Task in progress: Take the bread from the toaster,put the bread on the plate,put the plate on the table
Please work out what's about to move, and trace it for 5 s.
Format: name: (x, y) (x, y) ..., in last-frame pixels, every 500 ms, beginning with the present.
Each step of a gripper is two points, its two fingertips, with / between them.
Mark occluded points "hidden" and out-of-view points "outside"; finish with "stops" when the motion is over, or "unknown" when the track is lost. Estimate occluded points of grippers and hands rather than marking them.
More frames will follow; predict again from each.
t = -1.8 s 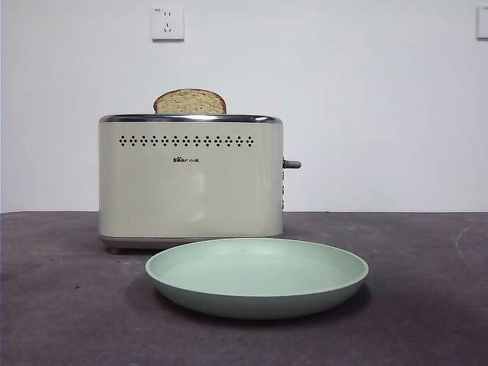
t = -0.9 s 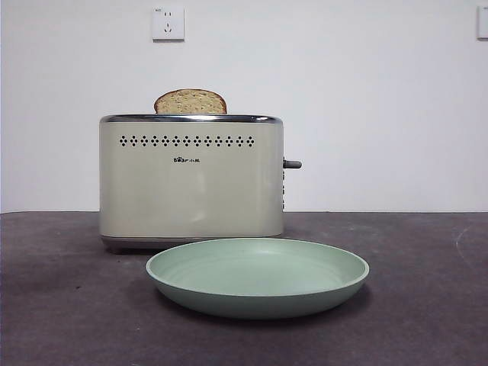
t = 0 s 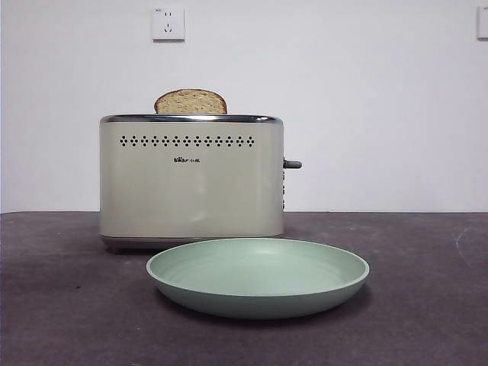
slice of bread: (191, 133) (191, 133) (191, 133) (191, 133) (191, 133) (191, 133) (191, 132) (193, 132) (195, 127) (200, 81) (193, 5)
left gripper: outside outside outside outside (176, 46)/(143, 57) (191, 82)/(159, 87) (189, 98)/(165, 100) (182, 101)/(172, 102) (180, 96)/(177, 96) (184, 48)/(180, 48) outside

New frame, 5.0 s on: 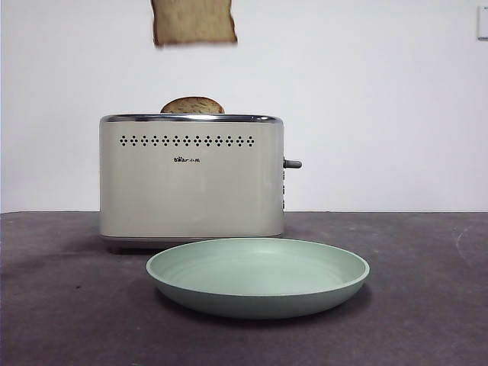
slice of bread: (193, 2) hidden hidden hidden hidden (64, 2) (65, 2) (66, 2) hidden hidden (223, 65)
light green plate: (258, 277) (258, 277) (258, 277) (258, 277) (258, 277) (258, 277) (254, 276) (255, 277) (253, 249) (225, 99) (211, 82)
right gripper: outside outside (408, 0)/(454, 42) (382, 42)/(436, 106) (351, 134)/(405, 184) (333, 216)/(379, 249) (334, 256)/(357, 269) (336, 259)/(342, 260) (336, 233)/(343, 235) (324, 108)/(332, 112) (317, 85)/(325, 89)

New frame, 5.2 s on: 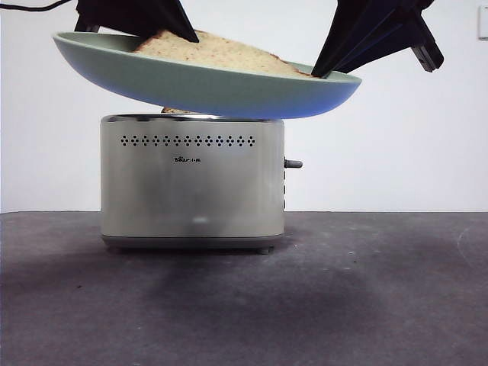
slice of bread: (223, 65) hidden (282, 109) (363, 175) (382, 237) (377, 259) stops
light green plate: (206, 76) (216, 96) (279, 116) (364, 182) (383, 245) (377, 266) stops
left gripper: (197, 41)/(187, 47) (168, 68)/(164, 70) outside outside outside outside outside outside outside outside outside
right gripper: (315, 77)/(322, 81) (322, 77)/(329, 81) (369, 99)/(376, 102) (439, 161)/(446, 165) (455, 231)/(462, 234) (440, 253)/(462, 262) (429, 153)/(478, 178) (422, 54)/(475, 91) outside outside outside

